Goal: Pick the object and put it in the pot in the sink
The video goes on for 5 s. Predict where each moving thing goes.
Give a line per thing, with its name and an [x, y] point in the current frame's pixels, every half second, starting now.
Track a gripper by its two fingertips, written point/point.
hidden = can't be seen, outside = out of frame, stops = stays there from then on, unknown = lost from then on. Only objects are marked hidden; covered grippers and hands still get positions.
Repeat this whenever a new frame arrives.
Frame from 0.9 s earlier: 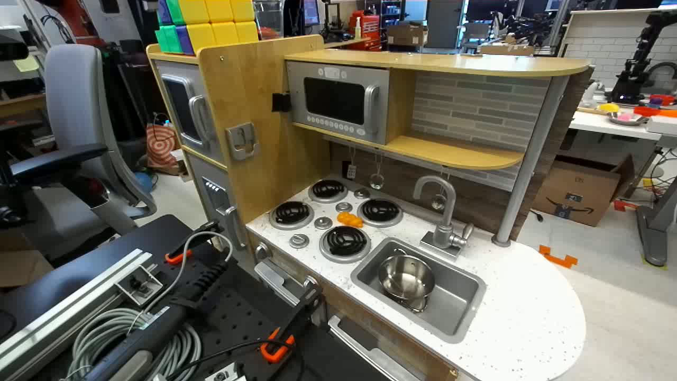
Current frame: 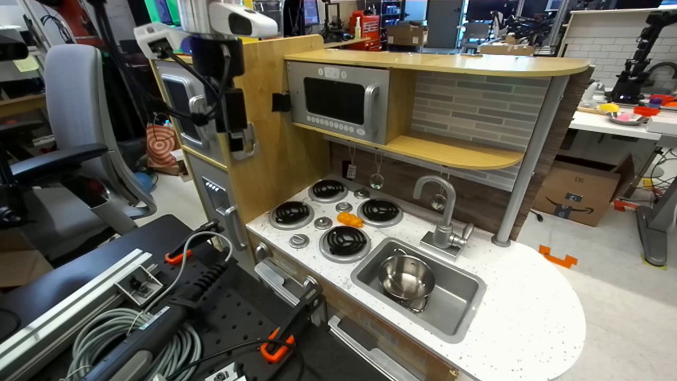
gripper: [236, 148]/[222, 131] [286, 183]/[281, 164] [302, 181]/[300, 161] [345, 217]/[355, 194] [344, 223]/[357, 201] [320, 231]/[340, 206] [326, 228]/[345, 203] [341, 227]/[359, 203] [346, 224]/[364, 201] [338, 220]/[358, 201] [338, 226]/[352, 215]

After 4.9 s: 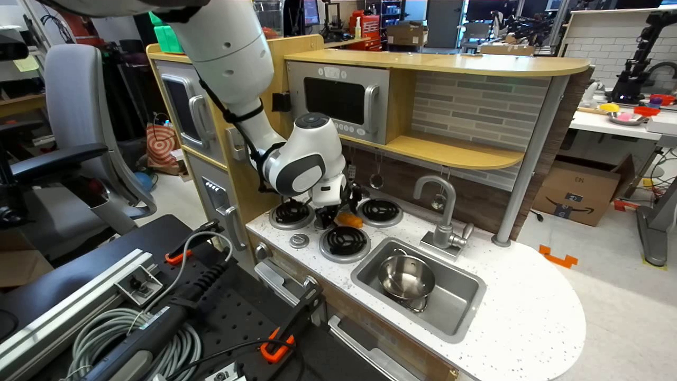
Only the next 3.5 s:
orange toy chicken drumstick: [350, 220] [348, 216] [358, 194] [398, 250] [409, 262] [418, 270] [419, 275] [416, 289]
gripper: [337, 226]/[353, 212] [347, 222]/[353, 217] [360, 200]/[366, 194] [395, 255]/[404, 248] [406, 270]/[415, 263] [416, 276]/[424, 269] [418, 282]/[426, 276] [411, 286]/[428, 270]

